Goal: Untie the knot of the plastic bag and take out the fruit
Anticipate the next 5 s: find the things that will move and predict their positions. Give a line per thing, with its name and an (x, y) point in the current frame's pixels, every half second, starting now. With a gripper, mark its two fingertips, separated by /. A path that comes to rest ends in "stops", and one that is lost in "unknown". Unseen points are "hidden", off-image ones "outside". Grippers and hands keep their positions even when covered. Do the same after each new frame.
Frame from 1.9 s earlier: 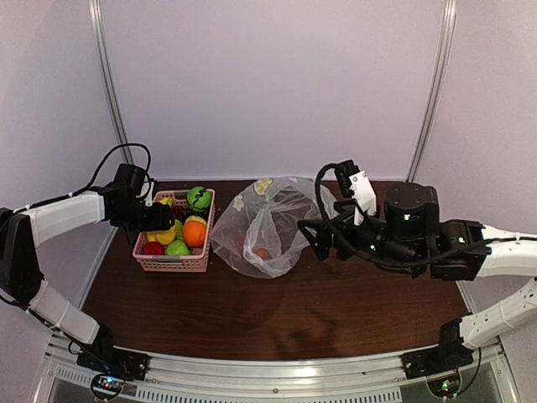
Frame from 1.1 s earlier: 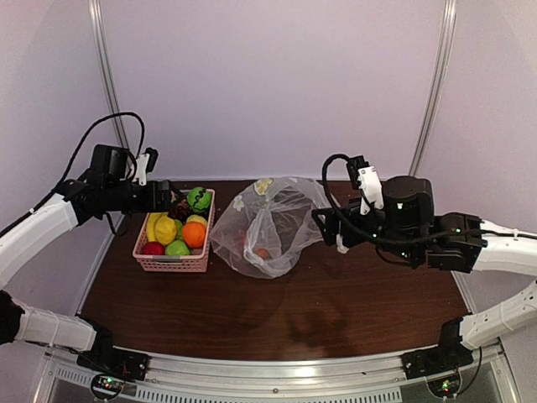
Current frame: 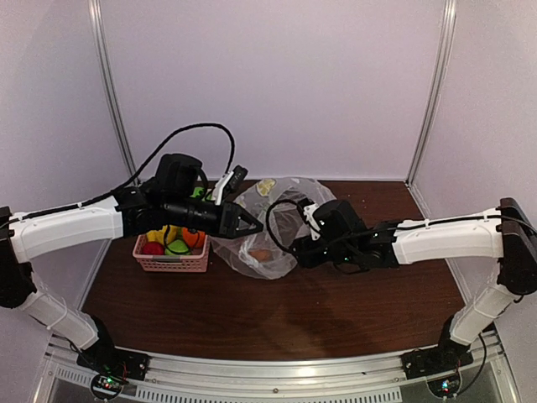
translucent printed plastic bag: (270, 227) (269, 230) (271, 247) (276, 269) (271, 269) (270, 268) (269, 265) (267, 264) (268, 267) (284, 269) (303, 270)
dark red apple: (251, 244) (251, 249) (256, 270) (266, 290) (264, 290) (264, 290) (264, 289) (265, 283) (277, 264) (311, 257) (322, 250)
red-orange mango: (258, 252) (257, 256) (259, 278) (266, 304) (263, 305) (263, 304) (263, 303) (262, 302) (259, 302) (264, 300) (289, 304)
robot's left gripper: (259, 228)/(262, 228) (264, 226)/(264, 226) (300, 241)/(300, 241) (273, 226)/(291, 236) (218, 237)/(240, 234) (237, 254)/(248, 253) (244, 263)/(249, 263) (248, 260)/(248, 260) (246, 257)/(246, 257) (241, 242)/(246, 242) (223, 198)/(243, 199)
robot's right gripper: (291, 249)/(310, 242) (278, 237)/(295, 231) (270, 241)/(289, 235) (267, 275)/(286, 263) (262, 274)/(283, 262) (260, 274)/(279, 264) (252, 274)/(272, 265) (251, 274)/(268, 266) (270, 257)/(288, 249) (301, 255)/(318, 247) (309, 252)/(326, 244)

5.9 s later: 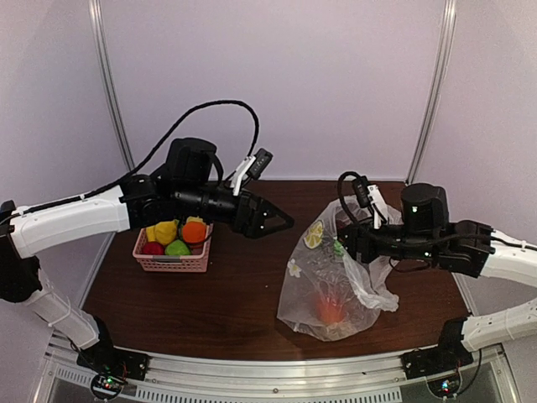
translucent printed plastic bag: (335, 272) (350, 275) (364, 279) (381, 287) stops
dark red apple: (341, 238) (343, 214) (333, 191) (295, 199) (291, 200) (290, 202) (224, 189) (185, 203) (178, 210) stops
robot's left gripper: (276, 213)/(293, 223) (274, 203)/(291, 213) (269, 187)/(285, 193) (274, 180)/(286, 177) (286, 192)/(296, 185) (288, 192)/(294, 187) (215, 177)/(228, 173) (170, 198)/(188, 198) (167, 198)/(185, 199) (168, 198)/(190, 201) (163, 194)/(189, 196)
robot's right gripper: (324, 239)/(341, 232) (353, 215)/(371, 208) (347, 184)/(362, 175) (287, 203)/(303, 188) (282, 204)/(298, 188) (280, 204)/(299, 185) (301, 193)/(331, 175) (318, 190)/(349, 176) (322, 192)/(353, 178) (327, 191)/(358, 179) (337, 204)/(369, 190)

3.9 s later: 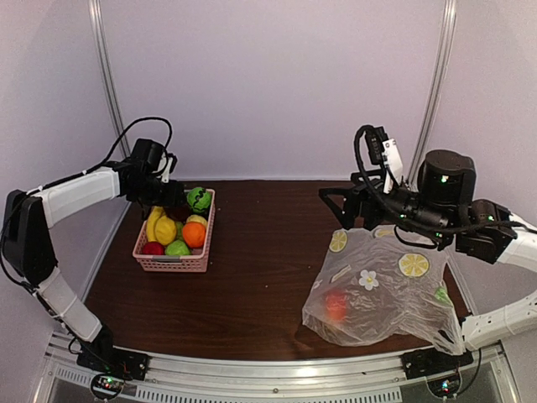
translucent printed plastic bag: (382, 287) (382, 287) (382, 287) (382, 287) (382, 287) (382, 287) (381, 287) (361, 279) (334, 267) (331, 262) (331, 261)
red-orange mango: (336, 306) (336, 306) (336, 306) (336, 306) (336, 306) (336, 306) (336, 305) (318, 293) (295, 277) stops
robot's left gripper: (166, 199)/(184, 200) (169, 199)/(189, 201) (165, 197)/(190, 200) (205, 194)/(229, 203) (279, 285)/(292, 308) (298, 309)/(308, 326) (306, 314)/(306, 314) (276, 281)/(276, 281) (260, 270)/(260, 270) stops
robot's right gripper: (321, 191)/(352, 177) (325, 192)/(356, 179) (333, 202)/(365, 189) (348, 217)/(381, 202) (345, 216)/(379, 204) (346, 211)/(380, 201) (347, 207)/(381, 198) (352, 205)/(385, 197) (354, 256)/(369, 245) (361, 279)/(372, 272) (354, 293)/(363, 287)

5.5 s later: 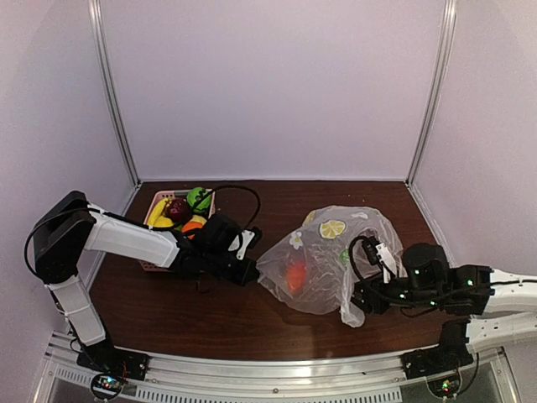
translucent printed plastic bag: (331, 261) (323, 247) (322, 246) (320, 247) (318, 250) (313, 254) (313, 255) (315, 251) (314, 244) (322, 245) (327, 253)
red-orange mango: (295, 277) (296, 271) (294, 271) (293, 272) (293, 274) (291, 275) (288, 274) (304, 258) (340, 237) (358, 228) (345, 225)
robot's left gripper: (258, 275)/(258, 275) (258, 276)/(258, 276) (256, 277)/(257, 277) (259, 274)/(259, 274) (262, 275)/(262, 275) (264, 277)/(264, 277) (265, 276)/(265, 276) (255, 269)/(255, 269) (247, 262)/(247, 262) (241, 250)/(256, 252) (218, 216)/(241, 218)
robot's right gripper: (343, 293)/(353, 288) (331, 268)/(346, 265) (343, 241)/(360, 241) (315, 252)/(332, 250) (297, 260)/(317, 258) (284, 269)/(305, 267) (285, 270)/(299, 269) (298, 247)/(312, 246) (335, 230)/(350, 228) (352, 226)/(365, 223) (345, 224)/(354, 219)

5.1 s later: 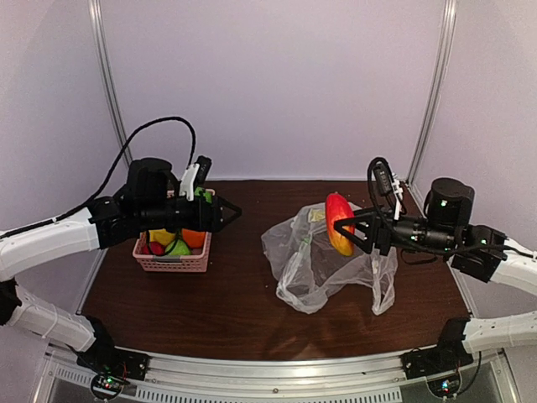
translucent printed plastic bag: (329, 256) (327, 259) (327, 259) (322, 256) (319, 252) (319, 251) (319, 251) (319, 251) (319, 250) (332, 244) (346, 243)
red-orange mango: (340, 224) (298, 216) (285, 214) (255, 286) (233, 324) (230, 314) (228, 324) (227, 324) (226, 318) (230, 262) (241, 244)
robot's left gripper: (221, 211)/(241, 213) (259, 201)/(273, 200) (269, 203)/(280, 199) (276, 205)/(282, 202) (236, 216)/(248, 214) (212, 223)/(229, 220) (196, 227)/(214, 223) (192, 230)/(211, 226) (191, 232)/(210, 228) (206, 240)/(219, 236) (232, 246)/(243, 240)
robot's right gripper: (335, 225)/(343, 218) (292, 218)/(304, 207) (273, 216)/(286, 202) (268, 217)/(282, 203) (269, 286)/(287, 258) (221, 342)/(238, 306) (216, 326)/(233, 296) (222, 336)/(235, 309) (227, 331)/(235, 313) (230, 273)/(244, 255) (242, 257)/(258, 241)

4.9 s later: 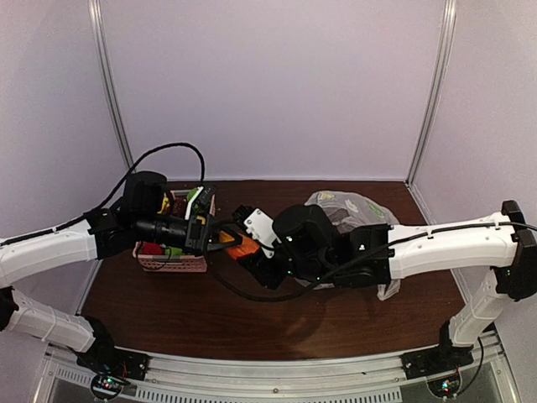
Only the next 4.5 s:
red-orange mango: (241, 245) (243, 239) (245, 236) (221, 229) (174, 217) (177, 233) (185, 241) stops
robot's left gripper: (231, 246)/(241, 240) (239, 237)/(245, 229) (242, 235)/(246, 230) (220, 226)/(227, 223) (163, 212)/(173, 210) (172, 232)/(181, 230) (181, 236)/(190, 237) (186, 244)/(197, 247) (187, 248)/(198, 251) (175, 238)/(199, 243)
robot's right gripper: (241, 259)/(256, 243) (243, 250)/(260, 234) (241, 255)/(264, 232) (244, 246)/(275, 216) (270, 221)/(306, 194) (280, 219)/(317, 195) (283, 219)/(319, 196) (291, 217)/(327, 196) (293, 217)/(329, 196) (301, 213)/(337, 193)

